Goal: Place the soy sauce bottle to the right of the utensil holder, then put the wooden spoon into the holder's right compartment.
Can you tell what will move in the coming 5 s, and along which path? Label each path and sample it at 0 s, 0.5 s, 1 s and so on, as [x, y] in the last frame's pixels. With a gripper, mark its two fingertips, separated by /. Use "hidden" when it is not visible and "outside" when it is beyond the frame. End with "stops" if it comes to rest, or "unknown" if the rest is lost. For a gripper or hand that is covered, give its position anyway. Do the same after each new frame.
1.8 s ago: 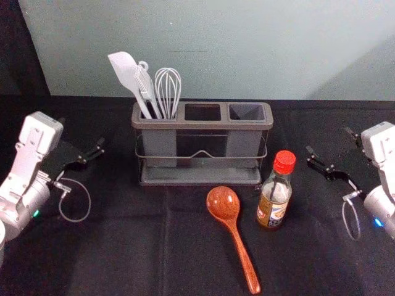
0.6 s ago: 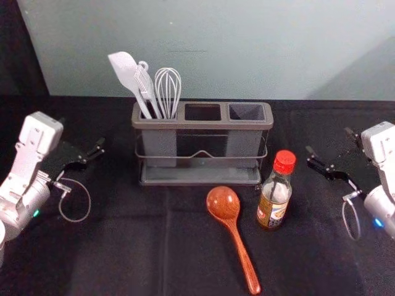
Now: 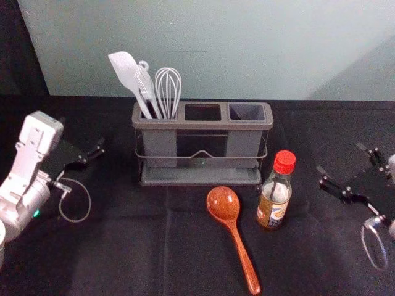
soy sauce bottle with red cap: [275, 193] [275, 193] [275, 193] [275, 193] [275, 192] [282, 188] [294, 178] [294, 163] [293, 149] [291, 140] [288, 142]
robot's right gripper: [319, 170]/[356, 148] [324, 191]/[358, 164] [279, 190]/[309, 162] [265, 176]/[296, 151] [266, 164]/[286, 149] [271, 158]/[283, 149] [294, 147]/[307, 138] [309, 132]/[323, 125] [296, 110]/[311, 104] [288, 106]/[301, 101] [286, 108]/[299, 103]

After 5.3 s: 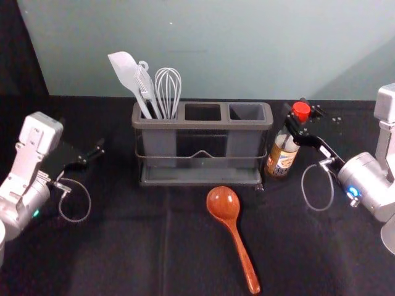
robot's right gripper: [285, 109]/[298, 104] [285, 100]/[308, 93] [293, 88]/[329, 74] [256, 137]/[288, 110] [225, 208]/[251, 178] [223, 218]/[249, 189] [224, 220]/[249, 189] [227, 227]/[255, 199] [226, 218]/[262, 195] [213, 211]/[249, 195] [210, 209]/[245, 195]

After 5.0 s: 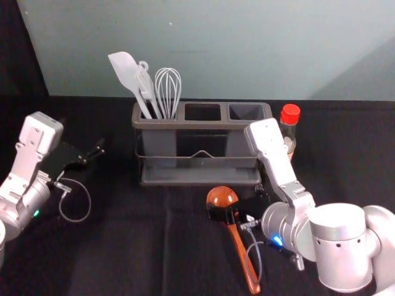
wooden spoon: [233, 231] [233, 231] [233, 231] [233, 231] [233, 231] [237, 228] [250, 226] [262, 217] [271, 183] [280, 148] [283, 142]
robot's right gripper: [210, 209]/[245, 195] [208, 207]/[242, 192] [203, 209]/[238, 193] [203, 210]/[237, 194] [203, 208]/[237, 193] [208, 203]/[237, 191] [209, 198]/[238, 182] [220, 198]/[245, 173] [235, 132]/[269, 105] [251, 112]/[291, 87] [251, 112]/[290, 87]

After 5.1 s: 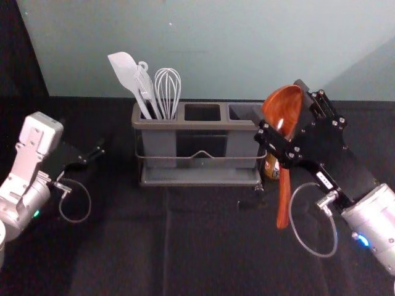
wooden spoon: [283, 142] [279, 105] [259, 65] [249, 37] [249, 41] [248, 67] [246, 90] [245, 107] [250, 115] [259, 117] [259, 117]
robot's right gripper: [253, 113]/[292, 88] [251, 73]/[287, 52] [230, 34]/[263, 12] [221, 4]/outside [225, 11]/outside [227, 36]/[259, 17] [228, 63]/[259, 44] [230, 75]/[260, 57] [232, 69]/[269, 49] [269, 35]/[311, 17] [333, 33]/[379, 22]

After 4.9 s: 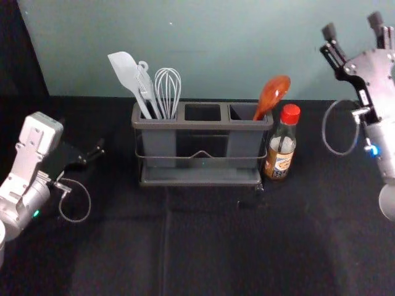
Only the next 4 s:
robot's right gripper: [328, 29]/[374, 17] [329, 76]/[373, 66] [323, 115]/[363, 106] [321, 120]/[361, 109] stops

